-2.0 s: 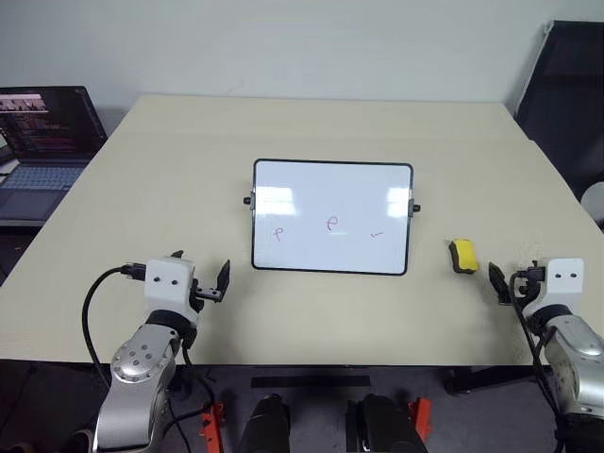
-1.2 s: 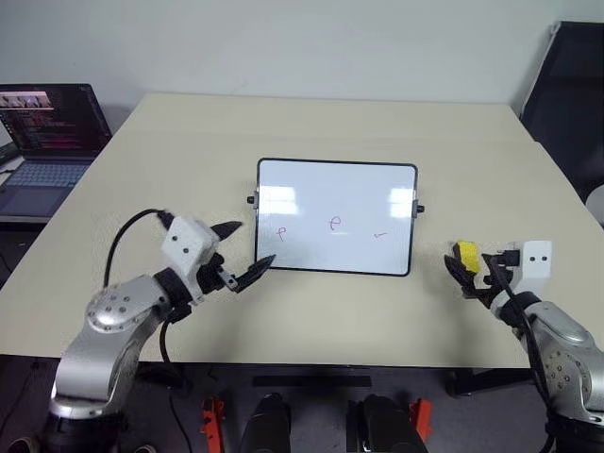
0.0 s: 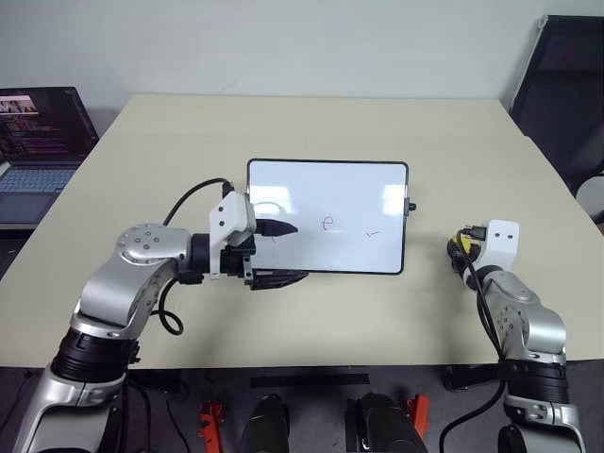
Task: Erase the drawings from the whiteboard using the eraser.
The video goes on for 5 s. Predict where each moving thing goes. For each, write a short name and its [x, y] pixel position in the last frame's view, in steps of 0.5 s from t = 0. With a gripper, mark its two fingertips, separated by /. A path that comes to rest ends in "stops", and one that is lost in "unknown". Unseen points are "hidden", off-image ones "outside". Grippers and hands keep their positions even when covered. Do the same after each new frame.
yellow and black eraser: [462, 252] [436, 243] [405, 244] [392, 247] [378, 251] [385, 241] [360, 261] [341, 233] [338, 222] [338, 222] [342, 217]
left gripper: [298, 230]/[309, 274] [271, 246]/[289, 285] [267, 247]/[286, 284] [270, 246]/[288, 283] [273, 244]/[291, 281] [265, 247]/[287, 282] [232, 247]/[261, 277] [226, 242]/[258, 270] [232, 238]/[263, 266] [237, 236]/[266, 265] [239, 237]/[268, 267]
right gripper: [449, 242]/[473, 240] [419, 236]/[443, 231] [388, 241]/[410, 232] [377, 247]/[397, 237] [366, 253]/[385, 242] [371, 243]/[391, 231] [341, 262]/[358, 246] [324, 234]/[341, 219] [323, 225]/[340, 210] [325, 226]/[341, 212] [329, 220]/[346, 208]

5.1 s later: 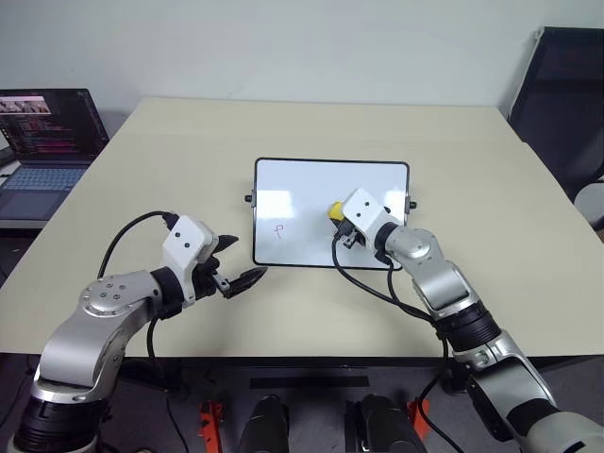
yellow and black eraser: [343, 216] [344, 241] [317, 244] [281, 238] [274, 231] [282, 235] [289, 226] [302, 217] [358, 212] [455, 235] [458, 248]
left gripper: [239, 238]/[268, 268] [197, 250]/[231, 273] [192, 253]/[225, 277] [190, 253]/[222, 278] [193, 252]/[225, 278] [196, 253]/[226, 279] [199, 253]/[229, 280] [208, 248]/[237, 277] [252, 226]/[276, 262] [344, 209]/[358, 254] [379, 219]/[388, 265]
right gripper: [330, 219]/[347, 207] [325, 239]/[342, 225] [300, 247]/[314, 230] [267, 244]/[277, 224] [264, 238]/[271, 220] [273, 244]/[276, 224] [279, 235]/[282, 214] [290, 225]/[295, 205] [342, 213]/[359, 198] [437, 228]/[460, 222] [441, 239]/[468, 236]

